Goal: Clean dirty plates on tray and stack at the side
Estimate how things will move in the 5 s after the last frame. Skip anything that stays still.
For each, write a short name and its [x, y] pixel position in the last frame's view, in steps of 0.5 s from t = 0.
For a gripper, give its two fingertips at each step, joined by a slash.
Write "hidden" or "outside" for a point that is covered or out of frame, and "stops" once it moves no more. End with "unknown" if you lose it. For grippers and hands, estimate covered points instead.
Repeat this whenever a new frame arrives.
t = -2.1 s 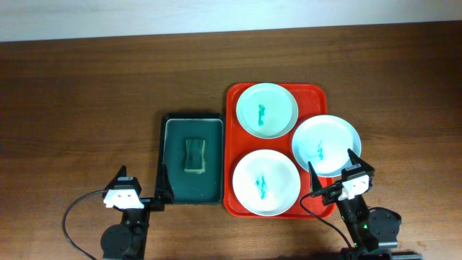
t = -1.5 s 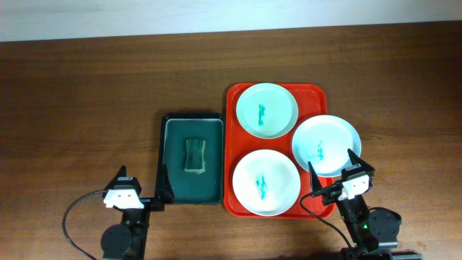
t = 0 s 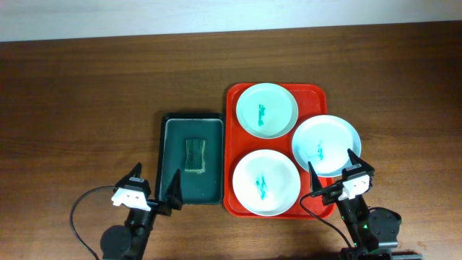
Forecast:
green and yellow sponge: [195, 155] [195, 155] [195, 156] [195, 156] [197, 158] [197, 159] [196, 153] [216, 147] [255, 153] [267, 172] [269, 169]
white plate: [266, 182] [266, 182] [266, 182] [266, 182] [266, 182] [266, 182] [266, 182] [265, 178] [263, 170] stops
robot's left gripper: [141, 164]/[177, 169] [140, 150]/[179, 158] [159, 146]/[191, 144] [197, 167]/[197, 167] [195, 150]/[200, 150] [190, 160]/[204, 160] [198, 151]/[198, 151] [202, 145]/[202, 145] [258, 153]/[258, 153] [253, 175]/[253, 175] [273, 172]/[273, 172]
robot's right gripper: [311, 163]/[347, 151] [315, 177]/[355, 152] [299, 166]/[322, 165] [302, 177]/[319, 180] [303, 174]/[321, 177] [304, 179]/[325, 183] [301, 180]/[311, 183] [295, 175]/[295, 175] stops

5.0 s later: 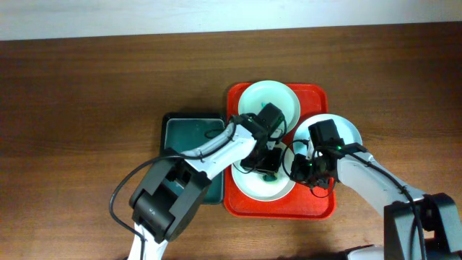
green and yellow sponge: [269, 169] [242, 159] [216, 143] [186, 159] [186, 157] [186, 157] hidden hidden [186, 157] stops
white plate: [264, 170] [263, 169] [264, 169] [263, 165] [248, 143] [204, 142] [201, 138] [202, 139] [295, 102] [375, 134] [392, 147]
robot's left gripper: [273, 172]/[273, 172] [236, 167]/[236, 167] [209, 135]/[209, 135] [179, 158]/[200, 157] [98, 137]/[136, 119] [99, 140]/[137, 122] stops
robot's right gripper: [294, 178]/[294, 178] [293, 178]/[294, 178] [293, 178]/[294, 178] [294, 178]/[294, 178] [279, 145]/[279, 145] [238, 132]/[238, 132] [233, 133]/[233, 133] [234, 133]/[234, 133] [280, 116]/[280, 116] [424, 169]/[424, 170] [370, 140]/[388, 149]

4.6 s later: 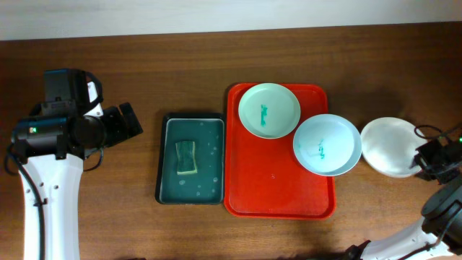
green and yellow sponge: [186, 157] [186, 157] [186, 157] [186, 157] [186, 158] [188, 162] [193, 165] [195, 160] [233, 161] [260, 163] [249, 168]
light blue plate: [328, 144] [328, 144] [323, 151] [298, 162] [271, 173] [271, 173] [271, 173] [271, 173] [269, 172] stops
robot's left gripper: [99, 140]/[137, 122] [99, 140]/[137, 122] [99, 140]/[137, 122] [99, 140]/[137, 122] [173, 163]/[192, 162] [179, 158]/[198, 158] [184, 153]/[204, 153] [195, 166]/[195, 166] [214, 141]/[214, 141] [272, 170]/[272, 170] [248, 161]/[248, 161]
robot's right gripper: [409, 169]/[414, 176] [353, 140]/[373, 146] [354, 162]/[355, 162] [301, 175]/[309, 178] [305, 144]/[320, 145] [306, 145]/[320, 146] [308, 150]/[319, 151] [313, 148]/[324, 150] [304, 162]/[314, 164] [297, 171]/[298, 171] [296, 172]/[297, 172]

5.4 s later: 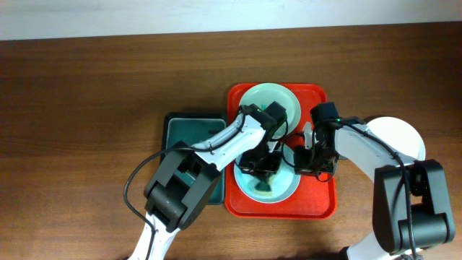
green and yellow sponge: [263, 181] [247, 159] [246, 160] [212, 159] hidden hidden hidden hidden hidden [193, 155] [193, 155]
light blue plate: [267, 171] [265, 166] [267, 168] [267, 169] [253, 162] [229, 151] [206, 140] [197, 135] [199, 135] [234, 119] [303, 127]
robot's left gripper: [269, 182]/[269, 182] [240, 156]/[240, 156] [264, 167]/[264, 167] [198, 136]/[198, 136] [177, 138]/[199, 138] [102, 137]/[141, 121] stops
robot's right gripper: [297, 173]/[297, 173] [294, 173]/[295, 173] [297, 173]/[297, 173] [296, 173]/[297, 173] [300, 170]/[300, 170] [242, 134]/[242, 134] [234, 127]/[235, 127] [232, 129]/[232, 128] [232, 128]/[232, 128] [255, 118]/[255, 118] [427, 150]/[427, 150]

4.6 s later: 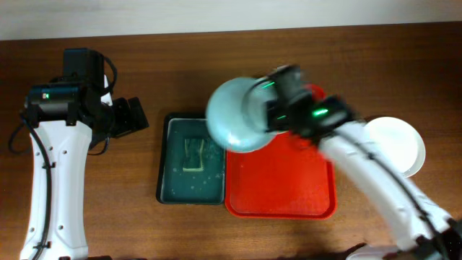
green and yellow sponge: [193, 155] [193, 155] [193, 155] [193, 155] [193, 155] [193, 155] [193, 155] [195, 159] [197, 160] [196, 152] [209, 137]
light blue plate: [243, 115] [318, 130] [393, 145] stops
pale green plate: [274, 105] [274, 105] [274, 105] [276, 132] [274, 157] [268, 163] stops
robot's left gripper: [102, 138]/[142, 122] [102, 138]/[142, 122] [102, 138]/[142, 122] [102, 138]/[142, 122] [102, 138]/[142, 122] [103, 136]/[142, 120] [188, 161]/[207, 161] [191, 167]/[205, 166] [195, 154]/[196, 154] [196, 157]/[203, 157] [202, 126]/[202, 126]
robot's right gripper: [284, 113]/[284, 113] [430, 166]/[430, 166] [350, 114]/[368, 120] [299, 118]/[299, 118] [298, 167]/[298, 167] [308, 154]/[323, 154] [308, 155]/[323, 154] [308, 156]/[323, 156] [309, 157]/[323, 157] [309, 157]/[324, 157] [304, 160]/[316, 161]

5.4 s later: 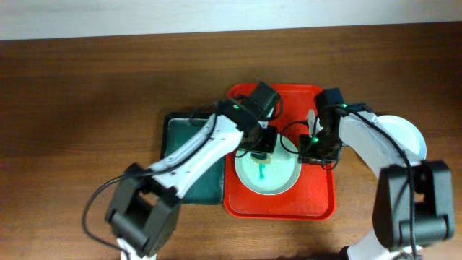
green and yellow sponge: [261, 150] [256, 157] [256, 163] [266, 164] [245, 156] [243, 155] [186, 138] [186, 154] hidden [186, 154] [186, 154]
pale green plate: [268, 163] [265, 162] [263, 161] [266, 159] [264, 158] [265, 159] [267, 158] [255, 154] [202, 146] [199, 137] [200, 135]
robot's left gripper: [266, 145]/[266, 145] [279, 162]/[279, 162] [255, 161]/[255, 161] [272, 170]/[272, 170] [241, 150]/[241, 150] [247, 152]/[247, 152] [187, 147]/[188, 147] [128, 127]/[167, 117] [109, 134]/[149, 120] stops
robot's right gripper: [299, 162]/[307, 162] [297, 162]/[297, 163] [293, 165]/[293, 165] [295, 165]/[295, 165] [293, 165]/[293, 166] [295, 166]/[295, 167] [295, 167]/[295, 167] [296, 142]/[296, 142] [235, 139]/[235, 139] [233, 134]/[233, 134] [233, 133]/[233, 133]

